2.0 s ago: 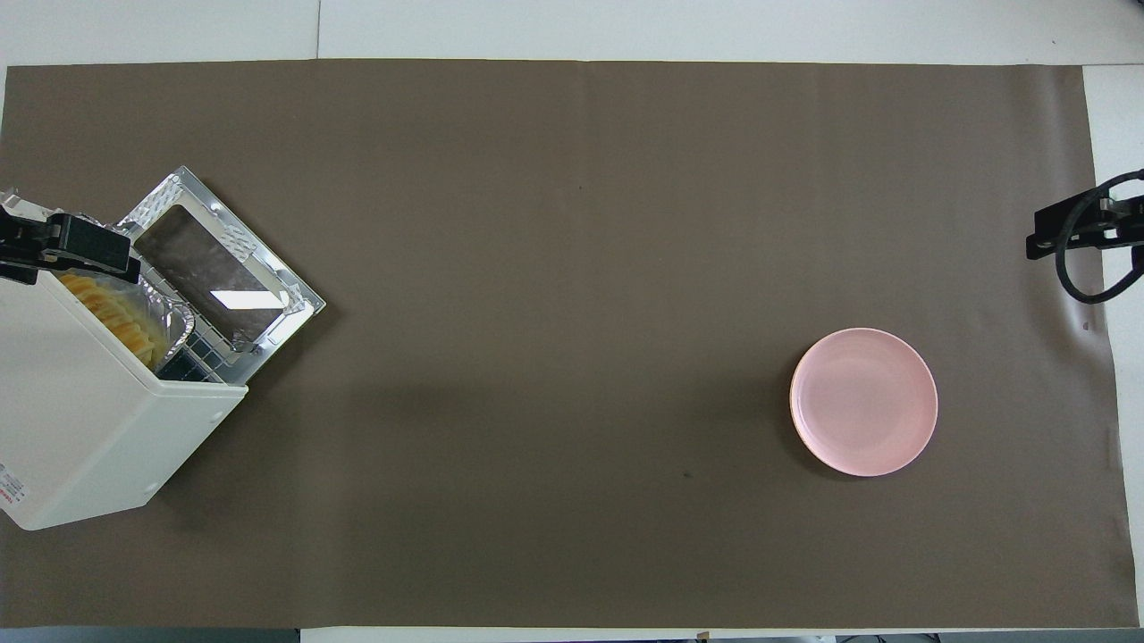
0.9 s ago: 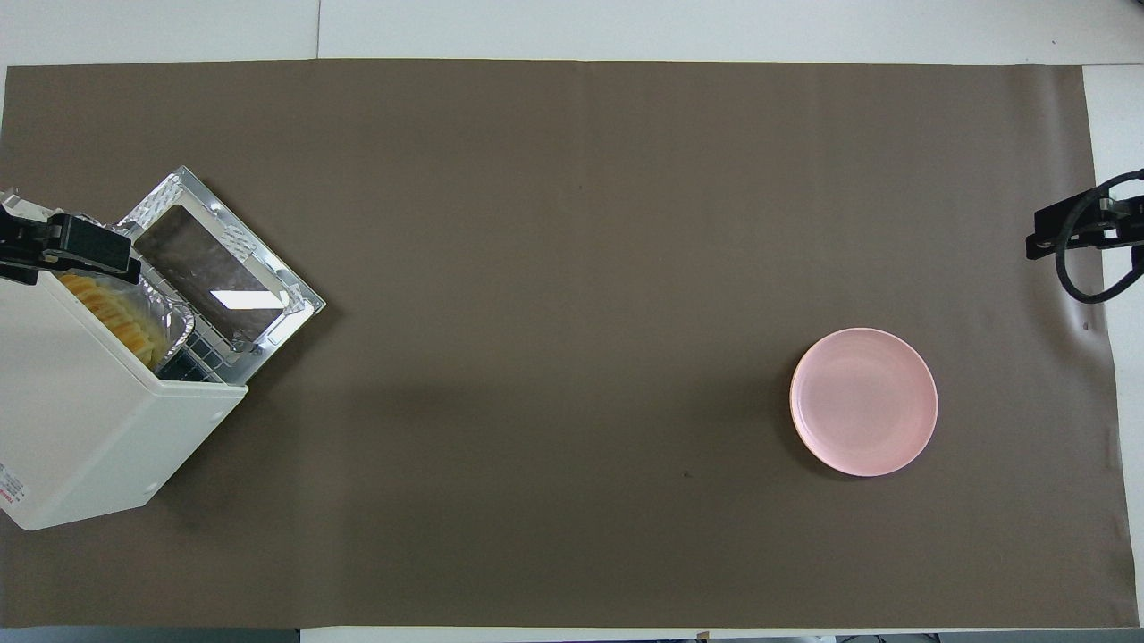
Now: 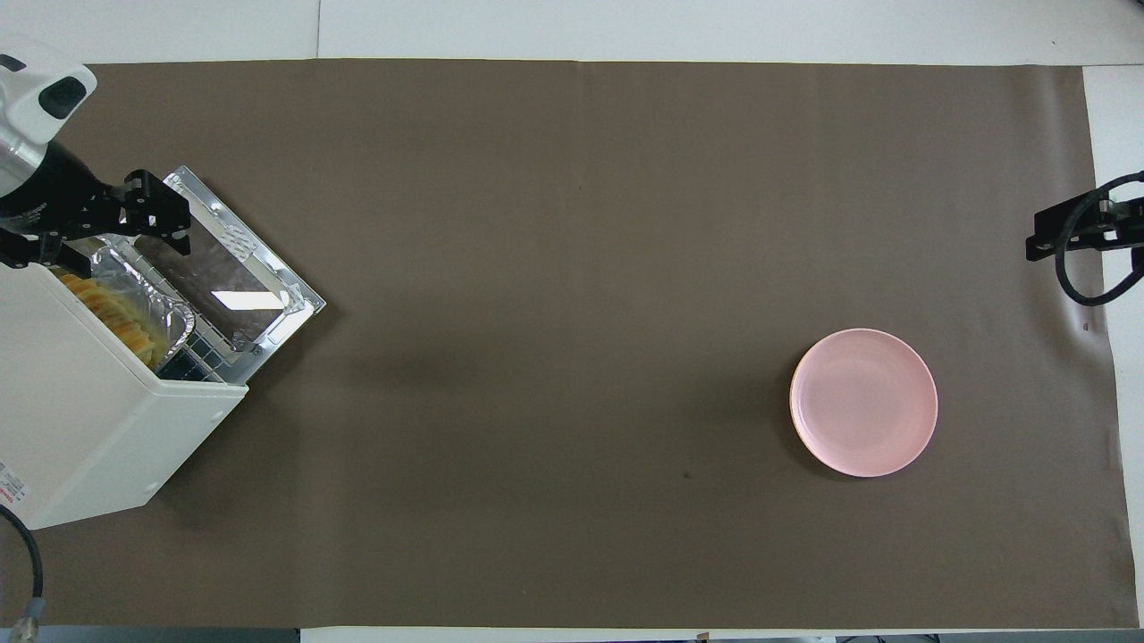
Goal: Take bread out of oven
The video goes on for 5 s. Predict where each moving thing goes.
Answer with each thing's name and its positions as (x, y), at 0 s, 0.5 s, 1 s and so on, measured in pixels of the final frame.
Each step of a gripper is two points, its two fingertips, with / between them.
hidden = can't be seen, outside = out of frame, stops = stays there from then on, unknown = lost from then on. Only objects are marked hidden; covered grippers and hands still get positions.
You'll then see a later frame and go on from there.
aluminium foil tray: (109, 318) (109, 318) (109, 318) (109, 318) (109, 318) (109, 318) (109, 318) (109, 318) (115, 312) (141, 293) (234, 259)
golden ridged bread: (104, 320) (104, 320) (104, 320) (104, 320) (104, 320) (104, 320) (104, 320) (104, 320) (108, 315) (135, 299) (231, 264)
robot's left gripper: (178, 244)/(84, 266) (199, 219)/(113, 249) (174, 214)/(97, 252) (181, 216)/(122, 263) (184, 229)/(127, 275) (179, 234)/(123, 280) (178, 238)/(122, 284) (174, 244)/(126, 284) (166, 260)/(142, 280) (166, 253)/(166, 254) (269, 209)/(268, 210)

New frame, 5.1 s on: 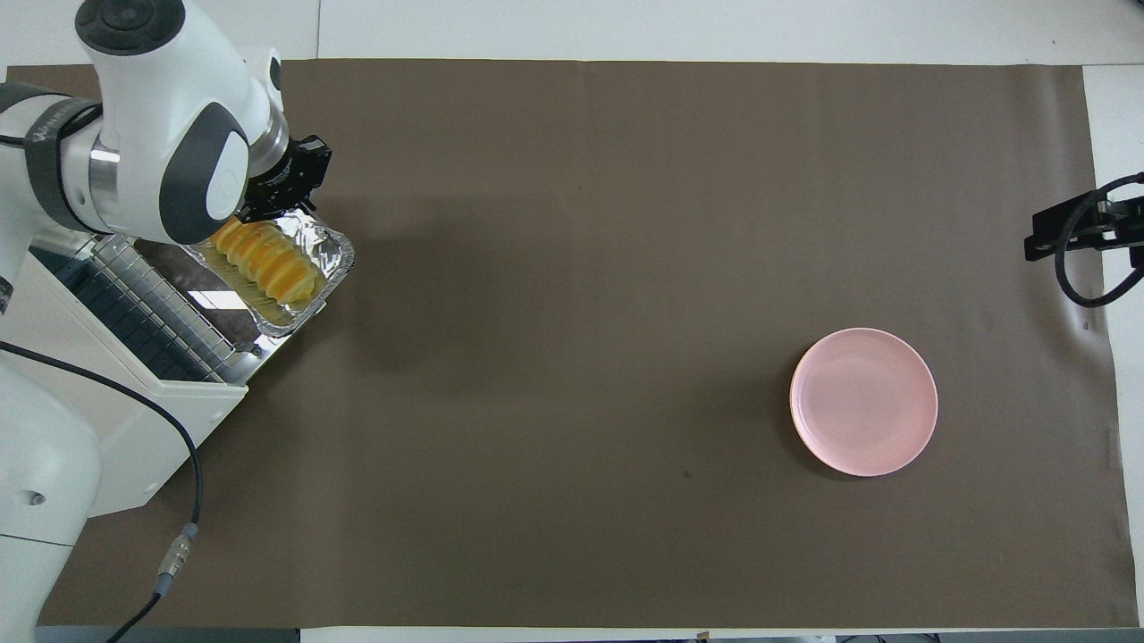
aluminium foil tray: (259, 250) (402, 266) (491, 296) (543, 321) (567, 336) (574, 345) stops
golden ridged bread: (257, 255) (395, 270) (481, 299) (531, 324) (553, 340) (560, 349) stops
robot's left gripper: (304, 204)/(302, 205) (473, 223)/(472, 224) (535, 256)/(534, 257) (594, 307)/(593, 308) (613, 335)/(612, 335) (631, 335)/(605, 338) (625, 280)/(558, 296) (447, 206)/(373, 243) (217, 219)/(127, 248) (139, 291)/(42, 310) (133, 320)/(34, 334)
robot's right gripper: (1135, 255)/(1035, 249) (1131, 255)/(1031, 249) (1128, 228)/(1031, 222) (1128, 241)/(1030, 235) (1112, 246)/(1017, 239) (1107, 245)/(1013, 239) (1069, 221)/(976, 222) (880, 225)/(801, 238) (729, 259)/(656, 268) (684, 270)/(618, 277) (674, 299)/(609, 305)

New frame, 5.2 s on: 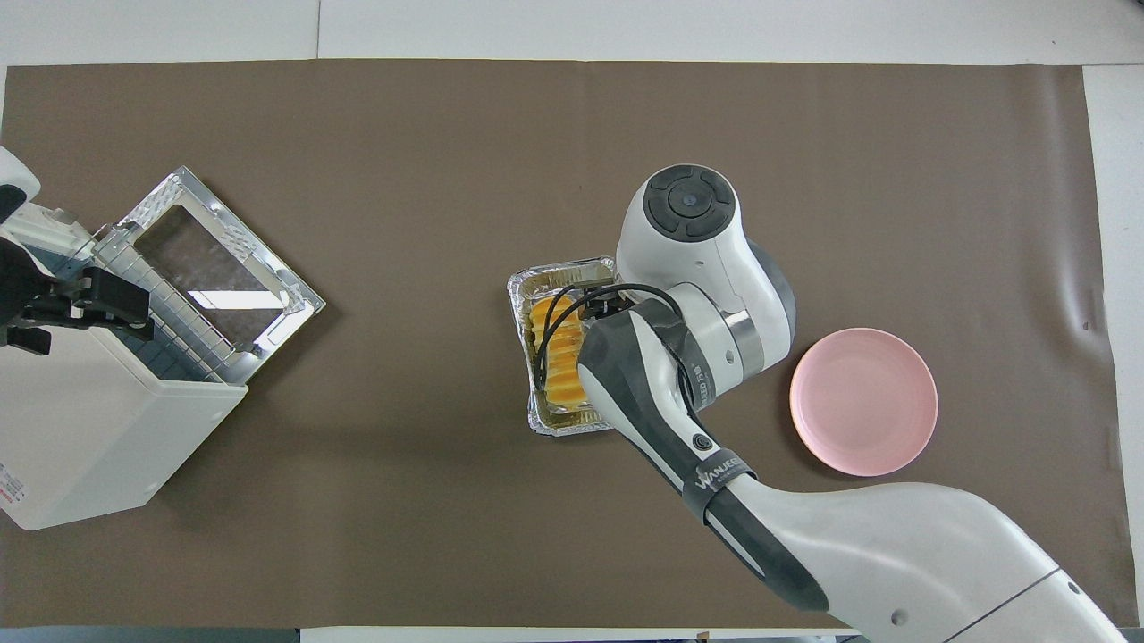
aluminium foil tray: (576, 347) (576, 347) (576, 347) (597, 311) (727, 227) (845, 187) (861, 206) (858, 227) (849, 239) stops
golden ridged bread: (560, 350) (560, 350) (560, 350) (581, 314) (704, 234) (815, 194) (832, 213) (830, 234) (823, 245) stops
robot's left gripper: (143, 329)/(45, 344) (147, 307)/(52, 323) (165, 307)/(70, 319) (168, 307)/(76, 313) (169, 311)/(79, 316) (165, 307)/(73, 311) stops
robot's right gripper: (670, 310)/(605, 316) (663, 325)/(602, 329) (633, 340)/(608, 341) (627, 330)/(626, 330) (769, 223)/(767, 223) (894, 198)/(892, 198) (908, 213)/(906, 213) (890, 235)/(889, 235) (886, 243)/(881, 243) (917, 224)/(867, 224) (880, 213)/(821, 215)

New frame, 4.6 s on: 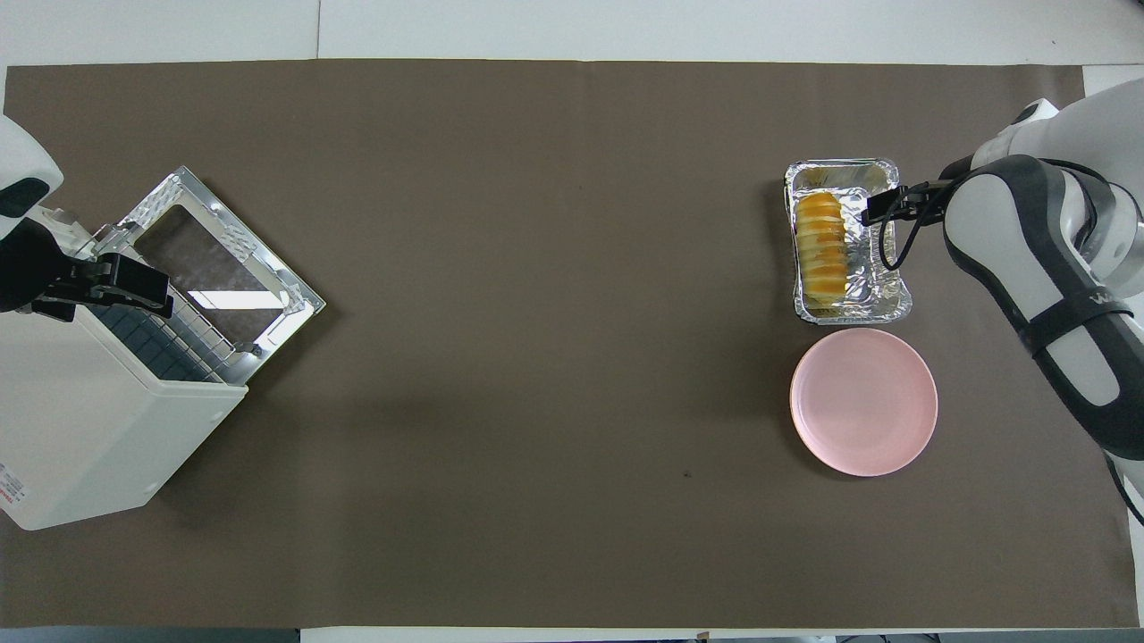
golden ridged bread: (820, 248) (820, 248) (820, 248) (820, 248) (825, 248) (846, 259) (884, 321) (873, 389) (871, 405) (879, 397) (849, 393)
robot's right gripper: (921, 217)/(866, 218) (873, 215)/(814, 217) (856, 234)/(799, 236) (839, 243)/(806, 244) (827, 247)/(818, 247) (851, 246)/(844, 246) (896, 315)/(881, 315) (881, 395)/(865, 396) (874, 400)/(860, 401) (889, 392)/(874, 393) (858, 389)/(842, 390)

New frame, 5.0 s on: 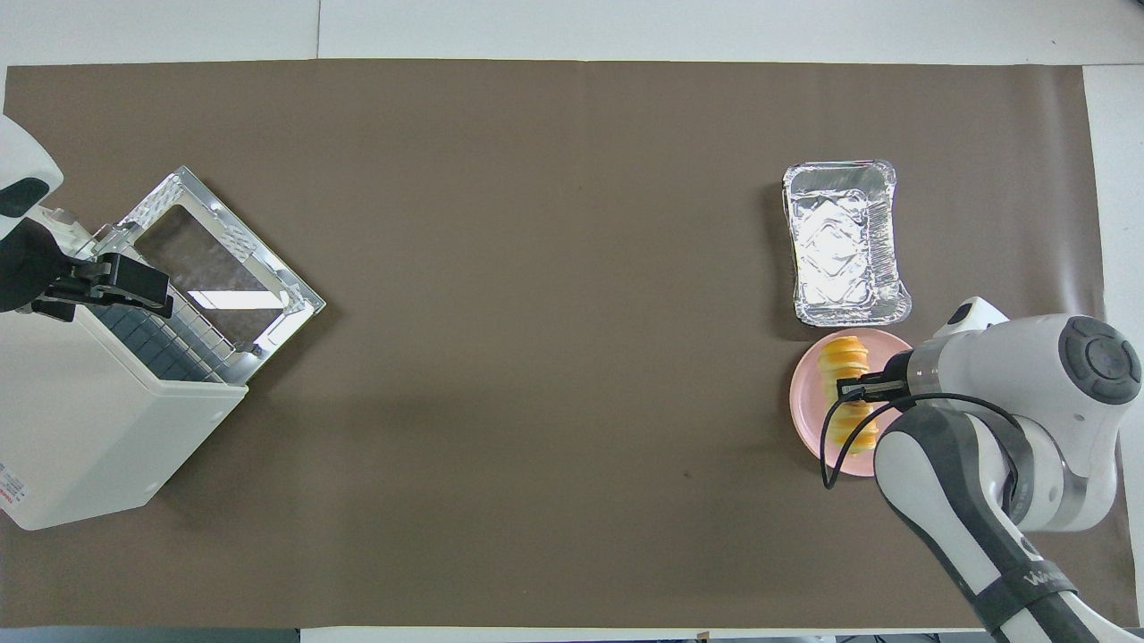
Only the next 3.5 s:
robot's right gripper: (858, 389)/(842, 390) (864, 395)/(840, 397) (898, 376)/(836, 381) (968, 293)/(897, 299) (1048, 243)/(967, 248) (1139, 266)/(1040, 274) (1125, 283)/(1028, 287) (1125, 291)/(1028, 294)

